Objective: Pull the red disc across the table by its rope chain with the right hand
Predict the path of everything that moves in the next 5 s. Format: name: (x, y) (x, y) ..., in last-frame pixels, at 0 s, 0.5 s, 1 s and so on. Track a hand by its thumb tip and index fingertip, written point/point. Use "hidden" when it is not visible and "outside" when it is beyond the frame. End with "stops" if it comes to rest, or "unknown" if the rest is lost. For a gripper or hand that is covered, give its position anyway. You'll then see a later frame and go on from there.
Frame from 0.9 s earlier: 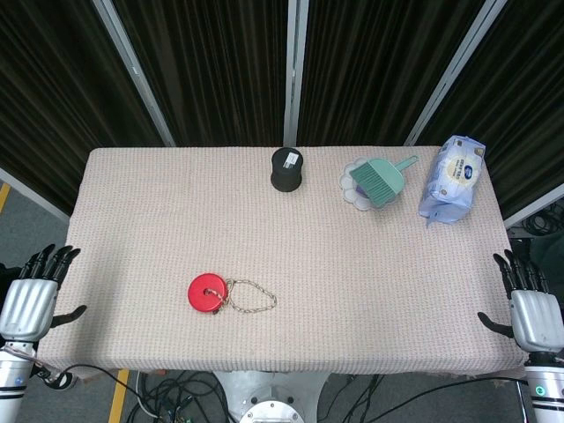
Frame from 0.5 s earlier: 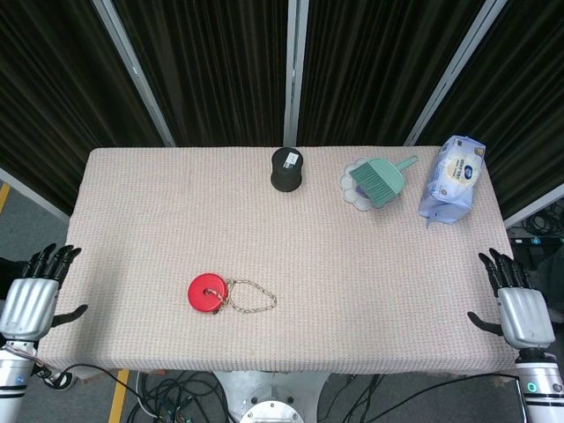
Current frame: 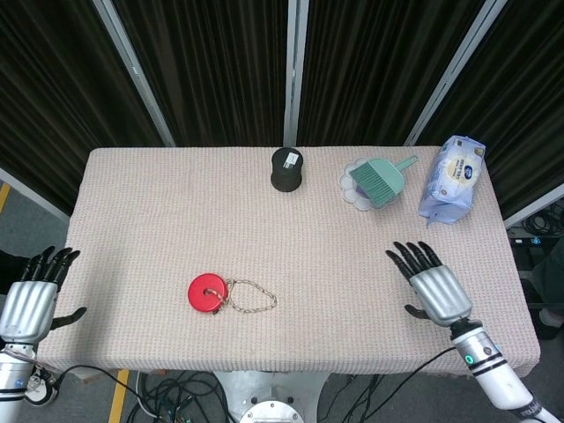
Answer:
red disc: (207, 293) (207, 293) (207, 293) (207, 293) (207, 293) (207, 293) (207, 293) (216, 290) (251, 286) (350, 265) (377, 263)
beige rope chain: (243, 296) (243, 296) (243, 296) (243, 296) (244, 296) (245, 296) (244, 295) (258, 289) (308, 271) (414, 262) (439, 268)
left robot hand: (86, 308)/(79, 252) (82, 310)/(74, 253) (79, 311)/(71, 254) (75, 312)/(66, 255) (73, 312)/(63, 255) (72, 313)/(61, 256) (70, 313)/(59, 256) (72, 312)/(61, 256) (77, 313)/(67, 256) (79, 313)/(71, 256) (81, 313)/(74, 256)
right robot hand: (405, 307)/(386, 251) (328, 314)/(290, 274) (294, 317)/(253, 286) (289, 321)/(249, 294) (289, 319)/(251, 294) (288, 316)/(256, 294) (278, 302)/(265, 291) (300, 283)/(292, 272) (368, 261)/(362, 249) (474, 256)/(472, 245) (493, 261)/(492, 249)

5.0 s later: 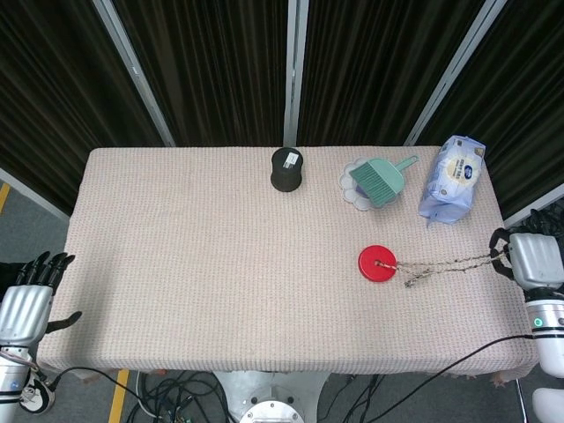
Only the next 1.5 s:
beige rope chain: (439, 268) (413, 274) (397, 281) (397, 284)
right robot hand: (493, 261)/(492, 249) (426, 257)/(422, 245) (389, 264)/(381, 235) (396, 277)/(381, 222)

